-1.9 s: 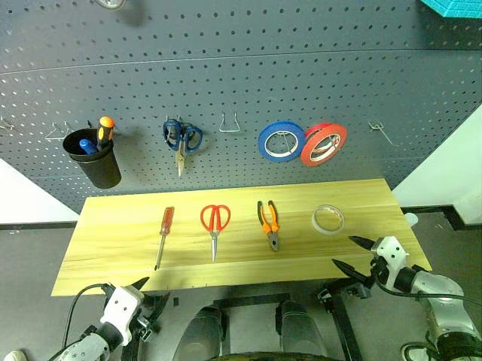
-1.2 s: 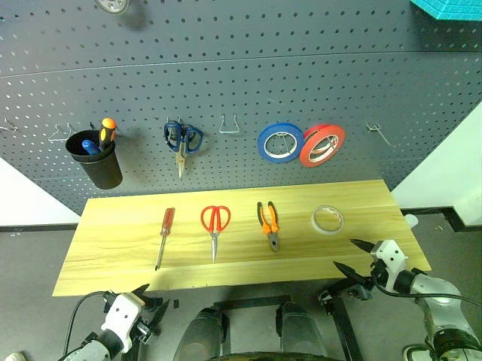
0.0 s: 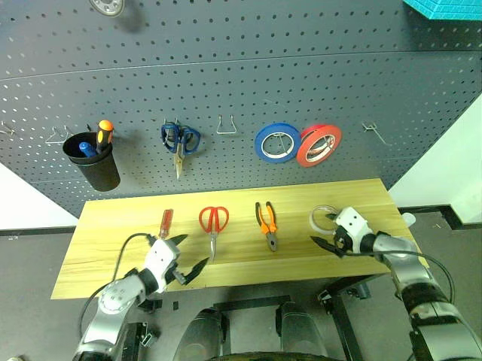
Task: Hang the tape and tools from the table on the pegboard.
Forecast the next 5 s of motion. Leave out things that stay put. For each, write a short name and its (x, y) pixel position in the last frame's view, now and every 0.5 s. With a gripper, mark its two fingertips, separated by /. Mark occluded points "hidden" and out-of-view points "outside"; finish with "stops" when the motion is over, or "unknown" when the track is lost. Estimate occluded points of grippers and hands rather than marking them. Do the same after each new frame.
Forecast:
white tape roll: (325, 220) (323, 219) (324, 214) (349, 199) (370, 159) (360, 132) (340, 136) (339, 135) (336, 134) (327, 131) (325, 130)
orange-handled pliers: (267, 226) (266, 225) (263, 225) (262, 224) (260, 224) (259, 224) (255, 224) (251, 224) (250, 224) (244, 223) (243, 222)
red-handled scissors: (213, 229) (212, 229) (209, 229) (208, 229) (207, 230) (206, 231) (202, 232) (198, 232) (196, 232) (191, 233) (190, 234)
red-handled screwdriver: (163, 236) (162, 237) (159, 238) (158, 239) (156, 241) (154, 243) (151, 245) (147, 247) (144, 247) (140, 250) (139, 250)
left gripper: (188, 235)/(209, 257) (240, 220)/(253, 250) (247, 226)/(260, 254) (240, 218)/(255, 246) (246, 202)/(261, 232) (253, 190)/(269, 221) (224, 206)/(238, 233) (187, 216)/(200, 240) (180, 216)/(193, 240) stops
right gripper: (325, 216)/(310, 236) (314, 219)/(303, 232) (317, 222)/(311, 230) (340, 209)/(335, 214) (357, 171)/(352, 176) (353, 143)/(345, 156) (320, 185)/(309, 209) (270, 214)/(255, 229) (251, 218)/(243, 229) (242, 222)/(234, 230) (243, 225)/(238, 229)

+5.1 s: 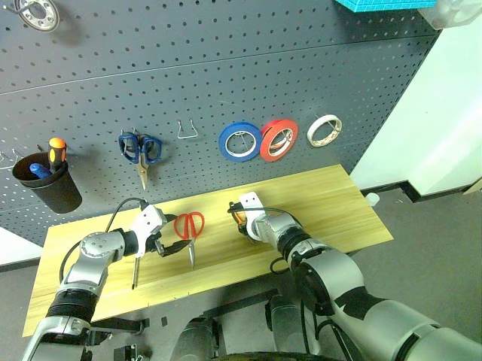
white tape roll: (325, 130) (322, 131) (322, 132) (338, 131) (345, 126) (349, 125) (349, 125) (352, 127) stops
orange-handled pliers: (242, 222) (226, 206) (197, 167) (170, 80) (174, 73) (187, 79) (194, 104) (199, 104) stops
red-handled scissors: (190, 234) (190, 234) (191, 234) (197, 229) (197, 225) (197, 225) (197, 225) (200, 224) (201, 223) (202, 223) (199, 217)
red-handled screwdriver: (139, 250) (139, 250) (139, 250) (145, 241) (145, 238) (145, 238) (146, 237) stops
left gripper: (178, 217)/(191, 241) (152, 220)/(172, 241) (133, 225)/(158, 242) (146, 220)/(174, 238) (151, 220)/(180, 238) (154, 220)/(183, 239) (154, 219)/(183, 238) (151, 227)/(183, 235) (178, 223)/(209, 229) (183, 230)/(214, 235) (187, 225)/(205, 228)
right gripper: (244, 225)/(239, 229) (235, 209)/(227, 216) (212, 177)/(200, 185) (188, 90)/(170, 108) (189, 83)/(171, 98) (200, 80)/(180, 98) (203, 80)/(172, 108) (230, 134)/(215, 180) (270, 205)/(270, 245) (267, 202)/(269, 241) (269, 199)/(267, 238)

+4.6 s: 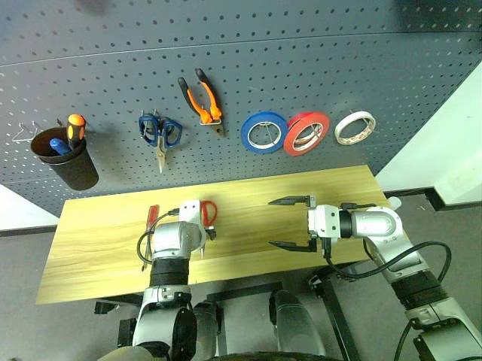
orange-handled pliers: (203, 103) (202, 103) (203, 104) (214, 105) stops
red-handled scissors: (202, 223) (198, 215) (177, 200) (111, 159) (134, 138) (150, 148) (146, 148) (159, 147) (153, 150) (148, 150) (155, 149)
red-handled screwdriver: (150, 234) (149, 235) (149, 235) (155, 231) (154, 233) (153, 234) (152, 235) (152, 235) (151, 236) (130, 231) (63, 170)
left gripper: (185, 231)/(213, 235) (187, 224)/(203, 226) (175, 211)/(180, 212) (116, 174)/(124, 177) (127, 150)/(141, 155) (133, 171)/(155, 178) (123, 222)/(152, 227) (131, 221)/(157, 225) (143, 225)/(157, 227) (128, 220)/(136, 222) (61, 149)/(67, 153)
right gripper: (268, 203)/(268, 242) (269, 198)/(267, 237) (268, 191)/(264, 230) (259, 174)/(254, 216) (255, 163)/(250, 207) (259, 166)/(252, 208) (260, 188)/(258, 230) (260, 190)/(258, 231) (264, 190)/(260, 230) (260, 173)/(255, 216) (250, 146)/(248, 194)

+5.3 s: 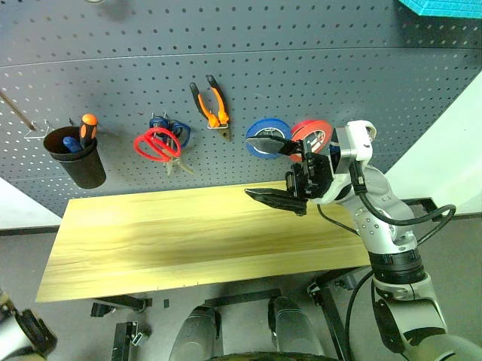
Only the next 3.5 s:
white tape roll: (357, 136) (358, 137) (355, 136) (355, 137) (351, 139) (341, 142) (335, 144) (336, 144)
orange-handled pliers: (212, 108) (213, 108) (211, 108) (212, 109) (211, 113) (206, 122) (201, 126) (202, 126)
red-handled scissors: (161, 149) (164, 150) (159, 146) (155, 152) (156, 153) (156, 160) (155, 165) (155, 166)
red-handled screwdriver: (1, 93) (25, 83) (74, 132) (78, 134) (81, 138) (81, 148) (76, 154) (78, 155)
left gripper: (0, 63)/(0, 66) (17, 73)/(32, 75) (8, 87)/(47, 96) (56, 140)/(93, 173) (141, 241)/(164, 256) (150, 243)/(173, 258) (157, 239)/(179, 253) (155, 244)/(178, 259)
right gripper: (246, 140)/(244, 190) (246, 140)/(244, 189) (252, 143)/(249, 190) (268, 162)/(262, 205) (322, 210)/(307, 235) (333, 221)/(317, 244) stops

